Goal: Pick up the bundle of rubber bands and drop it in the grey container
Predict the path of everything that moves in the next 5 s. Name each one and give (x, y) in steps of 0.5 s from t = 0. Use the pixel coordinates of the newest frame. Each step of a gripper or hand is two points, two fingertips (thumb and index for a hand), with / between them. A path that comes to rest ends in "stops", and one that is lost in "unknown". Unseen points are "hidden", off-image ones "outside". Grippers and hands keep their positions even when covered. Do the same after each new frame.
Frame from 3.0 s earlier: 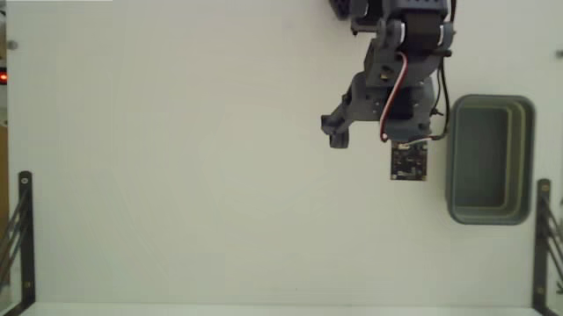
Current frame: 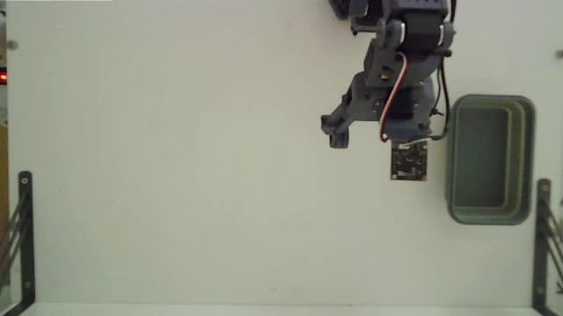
bundle of rubber bands: hidden hidden hidden hidden hidden hidden hidden (317, 164) (342, 208) stops
human hand: outside outside outside outside outside outside outside (306, 135)/(287, 173) (317, 163)/(289, 205) outside outside

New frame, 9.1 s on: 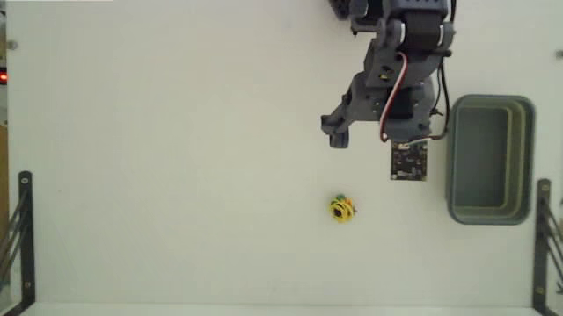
gripper: (383, 136)/(379, 65) (383, 136)/(379, 65) (383, 136)/(379, 65) (383, 136)/(379, 65) (383, 136)/(379, 65) (383, 136)/(379, 65) (376, 136)/(376, 65) (375, 136)/(375, 65) (375, 136)/(375, 65) (371, 148)/(373, 75) (368, 164)/(370, 91)

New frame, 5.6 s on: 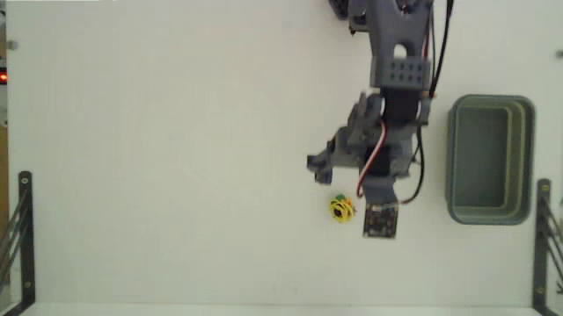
gripper: (365, 185)/(367, 111) (362, 201)/(365, 127) (360, 217)/(363, 143) (359, 221)/(362, 147) (359, 221)/(362, 147) (359, 221)/(362, 147) (359, 224)/(362, 150) (358, 223)/(361, 151) stops

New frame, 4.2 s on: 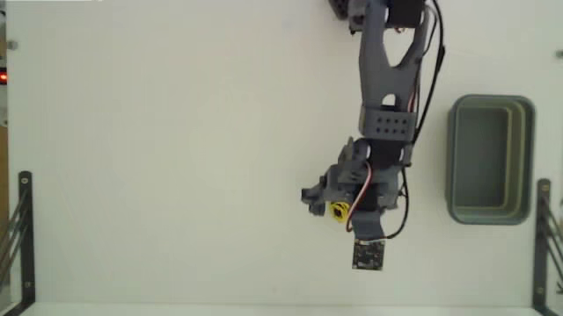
gripper: (357, 221)/(359, 150) (356, 221)/(359, 150) (355, 218)/(358, 148) (355, 220)/(358, 150) (355, 220)/(358, 151) (355, 220)/(358, 153) (355, 220)/(357, 156) (355, 220)/(357, 160) (354, 221)/(357, 163) (354, 221)/(356, 166) (354, 221)/(356, 169)

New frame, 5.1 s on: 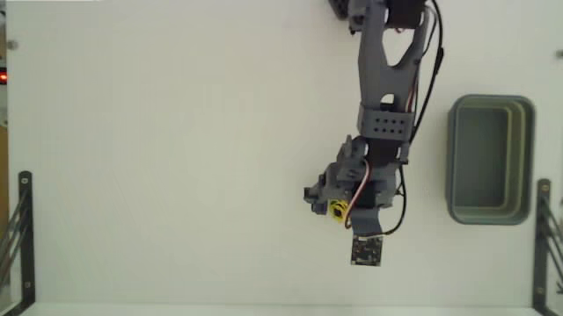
gripper: (354, 221)/(356, 170) (354, 222)/(356, 174) (354, 222)/(355, 177) (354, 222)/(355, 180) (353, 222)/(355, 184) (353, 223)/(355, 187) (353, 223)/(354, 191) (353, 223)/(354, 195) (353, 223)/(354, 198) (353, 223)/(354, 202) (353, 223)/(354, 205)

